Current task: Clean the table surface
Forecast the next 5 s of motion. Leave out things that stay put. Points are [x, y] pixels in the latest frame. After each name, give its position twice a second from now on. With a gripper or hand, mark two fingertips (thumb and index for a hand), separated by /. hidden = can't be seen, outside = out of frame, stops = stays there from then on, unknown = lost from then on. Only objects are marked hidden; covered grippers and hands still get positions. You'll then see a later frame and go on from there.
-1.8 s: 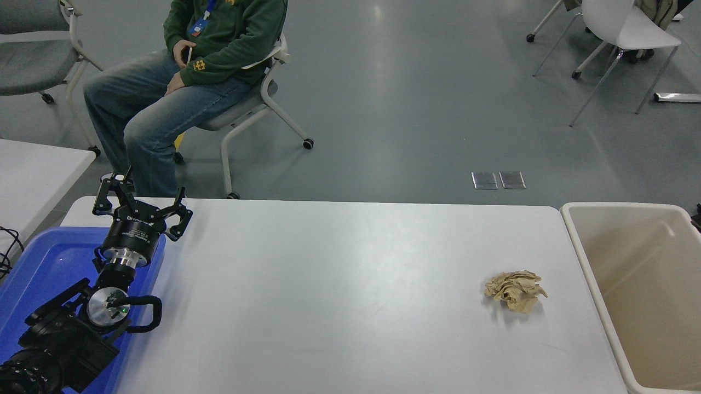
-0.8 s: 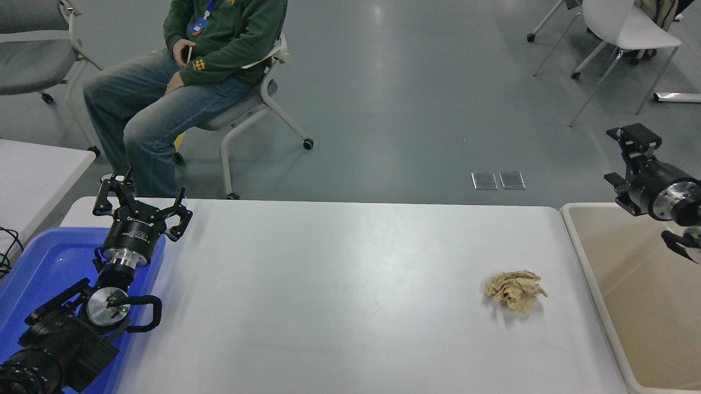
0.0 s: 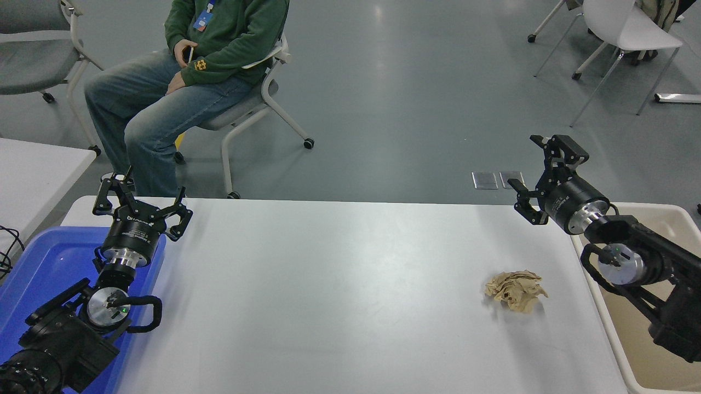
right gripper: [531, 137]/[509, 181] [523, 140]/[492, 179] [517, 140]/[481, 177] [515, 138]/[478, 175] [517, 140]/[487, 179] [521, 153]/[512, 195] [516, 187]/[533, 224] [511, 240]/[547, 271] [501, 267]/[540, 298] [495, 269]/[534, 301] [489, 271]/[528, 300]
left hand: [197, 45]/[185, 66] [196, 45]/[184, 66] [195, 45]/[184, 66] [194, 45]/[184, 66] [193, 45]/[183, 67] [194, 46]/[183, 67] [193, 46]/[182, 67] [194, 46]/[183, 67] [193, 47]/[181, 67] [180, 57]/[170, 76] [157, 89]/[151, 99]
right hand: [172, 81]/[165, 95] [172, 81]/[165, 95] [172, 81]/[165, 95] [172, 81]/[165, 95] [172, 81]/[165, 95] [172, 81]/[165, 95] [172, 81]/[165, 95] [172, 81]/[165, 95] [169, 82]/[162, 96] [159, 88]/[148, 99] [158, 93]/[147, 106]

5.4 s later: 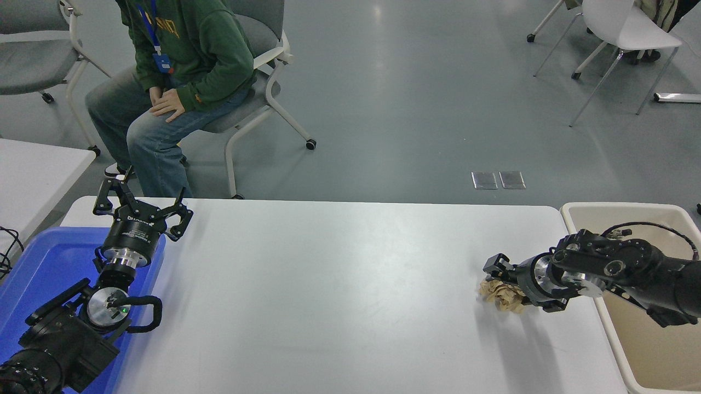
crumpled brown paper: [507, 293] [503, 285] [512, 272] [530, 223] [554, 192] [559, 183] [594, 183] [647, 181] [652, 217] [654, 224] [642, 242]
right gripper: [485, 275]/[522, 302] [494, 272]/[508, 292] [505, 256]/[511, 275] [537, 207]/[533, 224] [566, 181]/[558, 195] [571, 173]/[562, 186] [603, 171]/[595, 185] [653, 168]/[646, 182] [637, 204]/[642, 219] [624, 214]/[649, 220] [626, 216]/[670, 225]
left hand: [160, 97]/[156, 107] [191, 105]/[186, 114] [237, 118]/[230, 128] [282, 128]/[273, 137] [303, 144]/[296, 154] [360, 167]/[354, 186] [384, 168]/[377, 186] [401, 170]/[394, 188] [411, 172]/[403, 190] stops
right hand: [159, 97]/[149, 111] [190, 107]/[178, 119] [231, 124]/[219, 136] [276, 130]/[264, 140] [301, 144]/[292, 156] [359, 166]/[354, 184] [382, 168]/[376, 185] [400, 170]/[393, 187] [410, 172]/[403, 189] stops

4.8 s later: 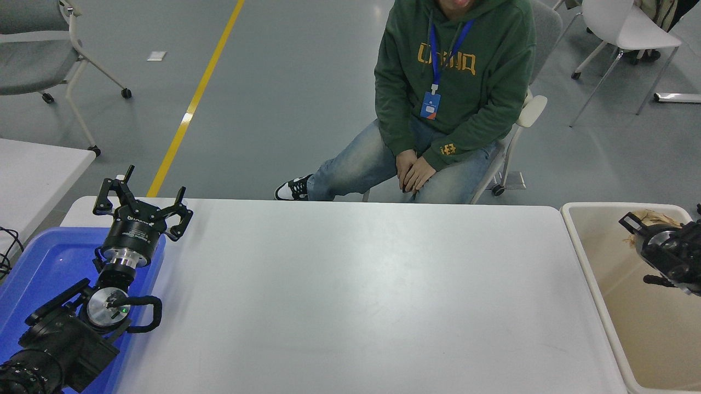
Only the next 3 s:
crumpled brown paper: [656, 230] [621, 258] hidden hidden hidden hidden hidden
right gripper: [623, 219]/[662, 224] [629, 212]/[681, 227] [634, 199]/[673, 219] [619, 184]/[630, 215] [564, 170]/[560, 211] [514, 167]/[493, 209] [479, 166]/[448, 203]
left hand: [411, 170]/[403, 188] [405, 172]/[400, 189] [400, 176]/[392, 194] [418, 186]/[397, 198] [453, 181]/[431, 201] [474, 183]/[453, 202] [478, 187]/[460, 202]
right hand: [410, 170]/[403, 187] [404, 169]/[398, 187] [399, 176]/[391, 195] [445, 185]/[446, 195] [564, 261]/[563, 279] outside [677, 263]/[689, 278]

